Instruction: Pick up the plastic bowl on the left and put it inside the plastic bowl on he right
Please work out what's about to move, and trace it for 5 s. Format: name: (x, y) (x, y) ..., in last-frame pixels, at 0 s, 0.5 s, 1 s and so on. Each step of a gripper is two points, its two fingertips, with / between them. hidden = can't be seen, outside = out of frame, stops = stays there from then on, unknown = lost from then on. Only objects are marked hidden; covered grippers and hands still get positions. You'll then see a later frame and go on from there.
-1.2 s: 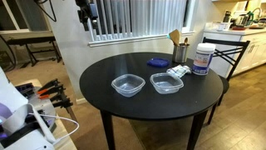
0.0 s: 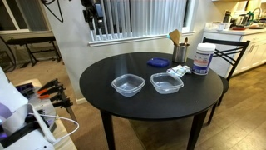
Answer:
clear plastic bowl: (128, 85) (128, 85) (128, 85) (128, 85) (128, 85) (128, 85) (129, 85) (129, 85) (130, 85) (134, 83) (136, 77)
robot gripper: (92, 30)/(101, 28) (104, 35)/(114, 34) (108, 42)/(117, 42) (110, 46)/(119, 46) (113, 54)/(122, 56) (116, 62)/(125, 65) (121, 68)/(127, 70) (125, 74)/(128, 75) (129, 78)/(130, 78) (129, 76)/(131, 76) (131, 71)/(132, 71)

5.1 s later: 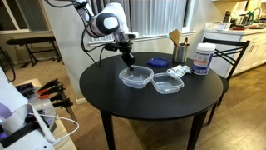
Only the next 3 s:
clear plastic bowl: (136, 77) (149, 66) (161, 58) (160, 59) (164, 67) (167, 74) (167, 79)
robot gripper: (131, 70)/(132, 70) (140, 62)/(142, 62) (148, 56)/(150, 55) (147, 58)/(148, 57) (149, 65)/(151, 65) (152, 73)/(154, 72) (150, 74)/(156, 73)

